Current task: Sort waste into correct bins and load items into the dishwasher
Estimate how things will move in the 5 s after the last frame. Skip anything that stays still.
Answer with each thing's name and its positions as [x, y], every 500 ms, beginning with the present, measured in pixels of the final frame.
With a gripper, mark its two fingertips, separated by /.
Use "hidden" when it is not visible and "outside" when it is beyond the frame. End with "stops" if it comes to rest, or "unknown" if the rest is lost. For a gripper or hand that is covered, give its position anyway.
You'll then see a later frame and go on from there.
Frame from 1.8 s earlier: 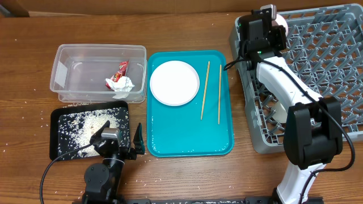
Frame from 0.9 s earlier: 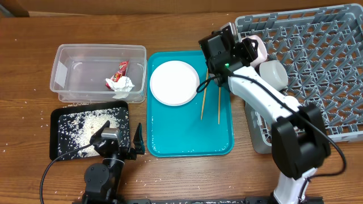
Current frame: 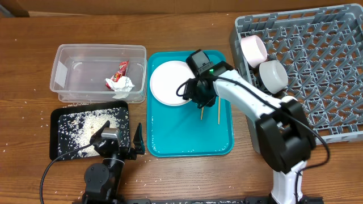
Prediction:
pale pink plate: [175, 83] [175, 95] [253, 28] [333, 24] [317, 42] [312, 60] [313, 67] stops
robot's right gripper: [187, 98]/[200, 102] [200, 102]/[200, 102] [290, 40]/[290, 40] [351, 44]/[351, 44] [330, 54]/[330, 54] [293, 53]/[306, 51] [249, 60]/[266, 59] [203, 87]/[213, 87] [203, 99]/[209, 99] [208, 105]/[208, 105] [232, 76]/[232, 76]

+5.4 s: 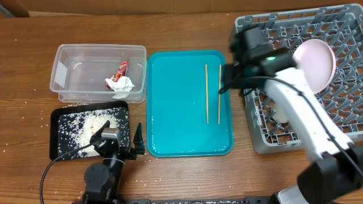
wooden chopstick: [207, 94] [207, 94] [212, 97] [272, 35] hidden hidden [283, 74] stops
wooden chopstick: [220, 95] [220, 95] [220, 95] [220, 95] [220, 95] [220, 95] [220, 95] [217, 94] [261, 38] [277, 50] [279, 63]
robot's right gripper: [221, 81]/[234, 81] [203, 103]/[213, 101] [215, 105]/[216, 105] [280, 55]/[280, 55] [290, 63]/[299, 61] [221, 79]/[233, 76] [215, 98]/[226, 96] [218, 105]/[218, 105] [265, 45]/[265, 45] [283, 61]/[295, 57] [274, 43]/[292, 40]

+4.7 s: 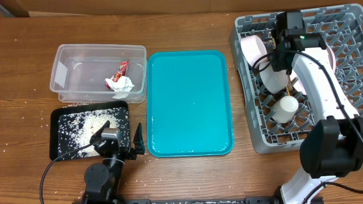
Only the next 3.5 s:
robot's right gripper: [282, 62]/[295, 58] [250, 58]/[291, 44] [241, 124]/[272, 99] [262, 123]/[299, 91] [253, 131]/[286, 112] [240, 129]/[268, 114] [238, 129]/[265, 113] [238, 129]/[265, 113]

